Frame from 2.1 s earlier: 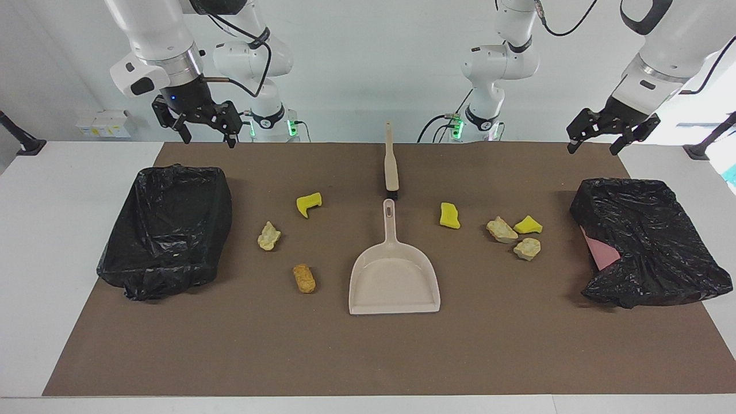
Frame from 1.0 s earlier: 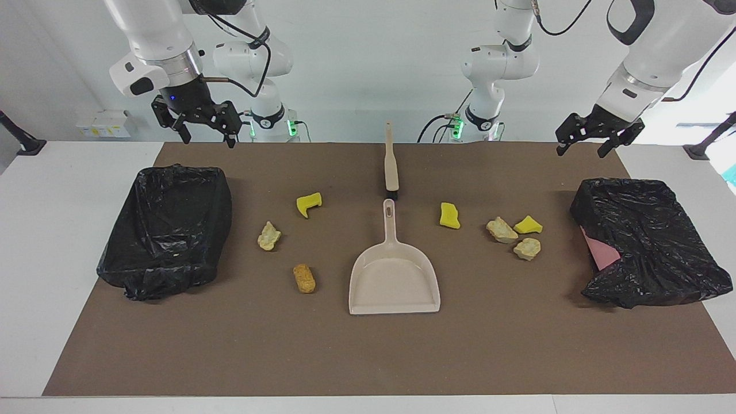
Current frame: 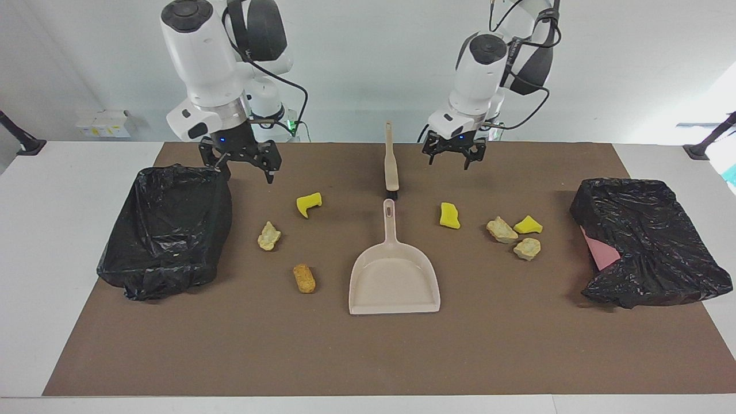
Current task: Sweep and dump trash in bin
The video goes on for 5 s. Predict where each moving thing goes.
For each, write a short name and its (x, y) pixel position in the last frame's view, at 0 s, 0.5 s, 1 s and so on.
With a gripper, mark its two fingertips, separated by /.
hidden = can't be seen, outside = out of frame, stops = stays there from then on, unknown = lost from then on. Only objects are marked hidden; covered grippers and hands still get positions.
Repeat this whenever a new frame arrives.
beige dustpan: (393, 271) (393, 271) (393, 271) (393, 271) (393, 271) (393, 271) (394, 272) (395, 272) (396, 268) (383, 250) (371, 237)
beige hand brush: (391, 164) (391, 164) (391, 164) hidden hidden hidden (435, 189) (472, 198) (529, 210) (552, 214) (529, 222)
yellow sponge wedge: (528, 225) (528, 225) (528, 225) (528, 225) (528, 225) (528, 225) (528, 225) (528, 225) (528, 225) (525, 225) (507, 223)
bread scrap with orange crust: (527, 248) (527, 248) (527, 248) (527, 248) (527, 248) (527, 248) (527, 248) (527, 248) (527, 248) (524, 249) (510, 252)
robot's left gripper: (433, 163)/(466, 168) (388, 149)/(417, 153) (369, 135)/(395, 138) (371, 138)/(396, 141) (378, 143)/(392, 144) (392, 154)/(399, 154) (420, 168)/(428, 167) (451, 173)/(459, 172) (513, 186)/(520, 184) (538, 191)/(546, 190) (515, 197)/(523, 197)
robot's right gripper: (228, 178)/(267, 180) (305, 208)/(341, 209) (346, 217)/(379, 216) (369, 223)/(401, 221) (369, 229)/(400, 226) (371, 231)/(397, 228) (372, 233)/(398, 230) (381, 235)/(393, 233) (382, 231)/(393, 230) (355, 211)/(364, 206) (333, 215)/(338, 206)

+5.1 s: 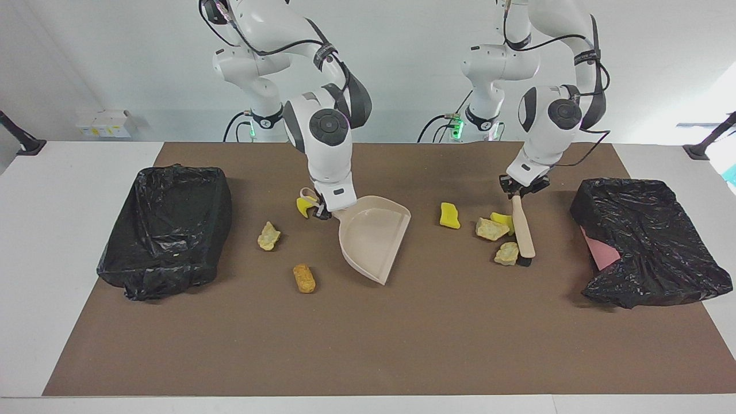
beige dustpan: (368, 233) (370, 227) (369, 221) (368, 220) (368, 220) (369, 221) (350, 221) (309, 221) (222, 200) (168, 190) (141, 189)
beige hand brush: (522, 224) (505, 223) (478, 219) (433, 211) (409, 209) (415, 215) (436, 210) (437, 190) (416, 175) (409, 171) (408, 171)
yellow sponge chunk: (450, 215) (450, 215) (434, 216) (395, 211) (367, 207) (362, 208) (344, 208) (305, 206) (220, 186) (167, 176) (145, 174)
yellow sponge wedge: (503, 222) (487, 221) (460, 217) (415, 208) (387, 205) (384, 209) (367, 210) (332, 209) (246, 188) (194, 179) (174, 180)
large pale bread scrap: (491, 229) (477, 230) (454, 232) (409, 227) (378, 223) (371, 224) (353, 225) (313, 225) (225, 203) (172, 194) (151, 193)
bread scrap with orange crust: (506, 253) (490, 254) (467, 254) (420, 246) (389, 241) (385, 241) (367, 243) (327, 244) (238, 221) (186, 211) (164, 212)
robot's left gripper: (510, 198)/(519, 198) (498, 197)/(506, 197) (470, 193)/(478, 193) (423, 188)/(430, 189) (392, 181)/(399, 182) (406, 191)/(414, 192) (436, 186)/(443, 186) (425, 167)/(433, 166) (402, 154)/(409, 153) (394, 158)/(413, 155) (410, 187)/(438, 184)
robot's right gripper: (328, 216)/(332, 207) (332, 214)/(335, 205) (332, 215)/(333, 206) (331, 215)/(333, 206) (331, 215)/(333, 206) (332, 216)/(333, 207) (329, 218)/(330, 209) (268, 215)/(271, 206) (172, 196)/(177, 186) (93, 175)/(97, 166) (84, 178)/(87, 168)

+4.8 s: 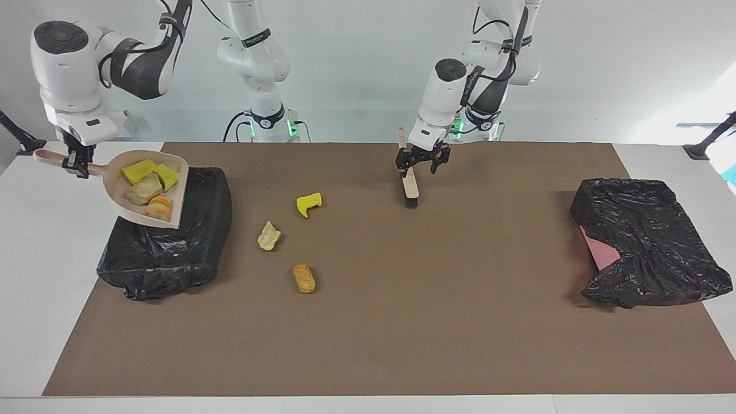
beige dustpan: (138, 186) (147, 195) (157, 191) (134, 173) (137, 176) (174, 201) (244, 238) (317, 264) (372, 270) (411, 269) (420, 267)
yellow sponge chunk: (138, 171) (162, 179) (188, 179) (183, 181) hidden hidden (177, 190) stops
yellow sponge wedge: (167, 176) (189, 188) (204, 191) (201, 192) (200, 192) (200, 192) hidden (200, 192) stops
large pale bread scrap: (144, 190) (168, 199) (195, 209) (190, 213) (190, 213) (190, 213) hidden (190, 213) stops
bread scrap with orange crust: (159, 208) (176, 222) (196, 232) (197, 233) (197, 233) (197, 233) hidden (197, 233) stops
robot's left gripper: (404, 176)/(430, 172) (429, 211)/(458, 205) (481, 215)/(514, 213) (535, 195)/(571, 195) (562, 159)/(601, 159) (562, 146)/(602, 147) (566, 138)/(606, 139) (567, 144)/(607, 145) stops
robot's right gripper: (83, 176)/(87, 166) (96, 178)/(100, 168) (115, 161)/(120, 152) (90, 138)/(97, 129) (77, 127)/(86, 118) (119, 164)/(128, 156) (220, 195)/(233, 191) (307, 216)/(319, 215) (383, 225)/(395, 225) (406, 225)/(417, 224) (410, 227)/(421, 227)

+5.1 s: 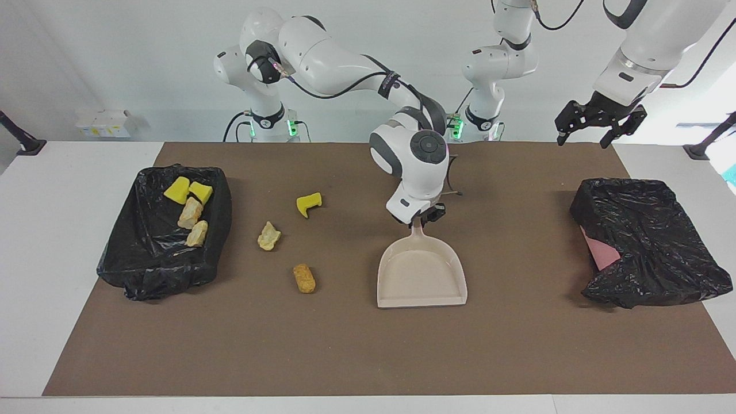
beige hand brush: hidden hidden (408, 171) (408, 171) (408, 171) (408, 171) (406, 171) (387, 164) (336, 154) (282, 168) (265, 201)
robot's left gripper: (562, 143)/(602, 145) (559, 145)/(599, 147) (536, 165)/(576, 170) (494, 185)/(532, 190) (436, 206)/(470, 210) (403, 213)/(434, 216) (399, 212)/(429, 215) (400, 217)/(423, 219) (408, 221)/(418, 222) (406, 222)/(423, 224) (413, 225)/(424, 226)
robot's right gripper: (410, 227)/(421, 226) (402, 221)/(428, 220) (398, 167)/(422, 165) (393, 140)/(413, 137) (393, 144)/(409, 141) (397, 148)/(412, 146) (401, 148)/(408, 147) (393, 142)/(400, 143) (342, 119)/(350, 122) (284, 138)/(292, 141) (274, 171)/(281, 173)

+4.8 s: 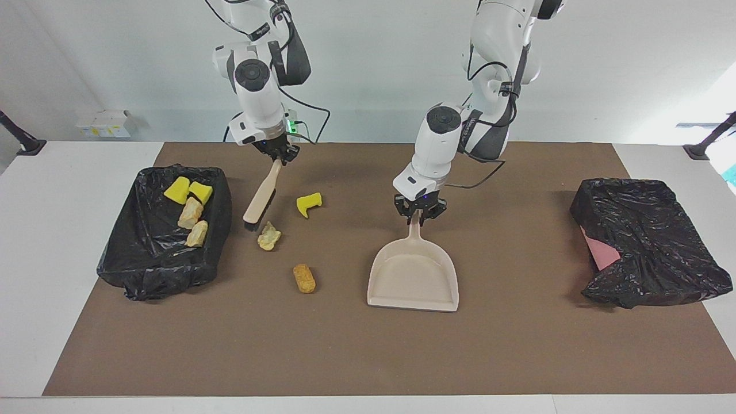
beige dustpan: (413, 269) (423, 270) (432, 245) (426, 243) (416, 246) (409, 242) (403, 236) stops
beige hand brush: (263, 192) (267, 220) (278, 241) (284, 247) (291, 247) (340, 229) (348, 225) (318, 250) (307, 273) (334, 261) (355, 229)
pale yellowish bread scrap: (268, 236) (274, 246) (290, 261) (301, 265) (310, 261) (360, 239) (373, 224) (381, 221) stops
orange-brown nugget: (304, 278) (304, 278) (310, 284) (317, 287) (317, 287) (321, 285) (321, 285) (321, 285) (325, 289) (352, 277) (385, 250)
robot's left gripper: (409, 224)/(420, 225) (434, 224)/(445, 228) (469, 204)/(477, 211) (464, 211)/(470, 219) (452, 216)/(458, 224) (445, 213)/(450, 221) stops
robot's right gripper: (277, 161)/(285, 163) (277, 190)/(285, 192) (285, 208)/(294, 209) (275, 216)/(283, 215) (271, 218)/(279, 215) (319, 202)/(326, 199) (339, 191)/(347, 187) (287, 222)/(296, 219) (281, 246)/(290, 243) (314, 233)/(322, 230) (343, 198)/(351, 195)

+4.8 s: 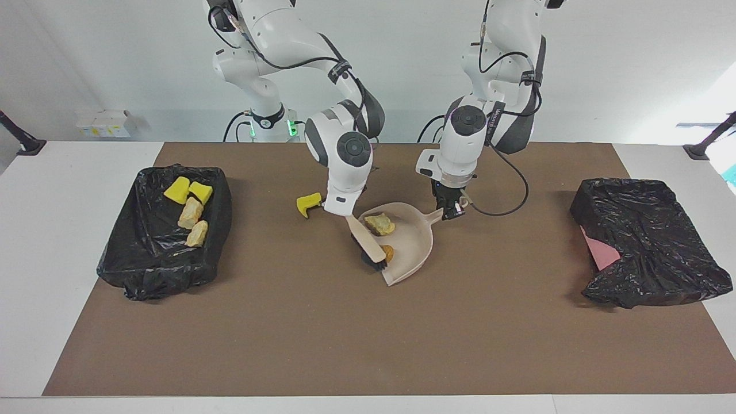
beige dustpan: (401, 239) (400, 237) (395, 228) (385, 216) (378, 209) (382, 213) (393, 227) (408, 240) (430, 245) (484, 240) (551, 227)
beige hand brush: (363, 235) (337, 216) (302, 207) (284, 201) (313, 196) (347, 198) (355, 199) (355, 198) (352, 194) (365, 167) (367, 161)
L-shaped yellow sponge scrap: (308, 204) (308, 204) (308, 204) (308, 204) (332, 202) (364, 208) (375, 223) (384, 236) (406, 241) (457, 236) (525, 223)
pale yellowish bread scrap: (379, 224) (379, 219) (376, 210) (367, 198) (361, 190) (368, 194) (380, 209) (397, 222) (418, 225) (469, 218) (533, 206)
orange-brown nugget: (383, 253) (388, 242) (386, 229) (374, 217) (367, 209) (379, 213) (398, 226) (416, 240) (439, 245) (494, 240) (561, 227)
robot's left gripper: (440, 211)/(445, 219) (439, 213)/(444, 221) (439, 213)/(441, 221) (423, 201)/(425, 209) (414, 189)/(416, 196) (415, 191)/(418, 198) (431, 209)/(434, 217) (450, 221)/(454, 229) (476, 225)/(481, 234) (530, 218)/(537, 228) (590, 213)/(598, 223)
robot's right gripper: (338, 208)/(345, 204) (329, 180)/(337, 176) (289, 172)/(298, 172) (281, 166)/(289, 167) (309, 168)/(317, 168) (344, 173)/(352, 172) (348, 168)/(356, 167) (347, 168)/(355, 167) (346, 164)/(354, 164) (358, 140)/(365, 140) (360, 127)/(367, 127)

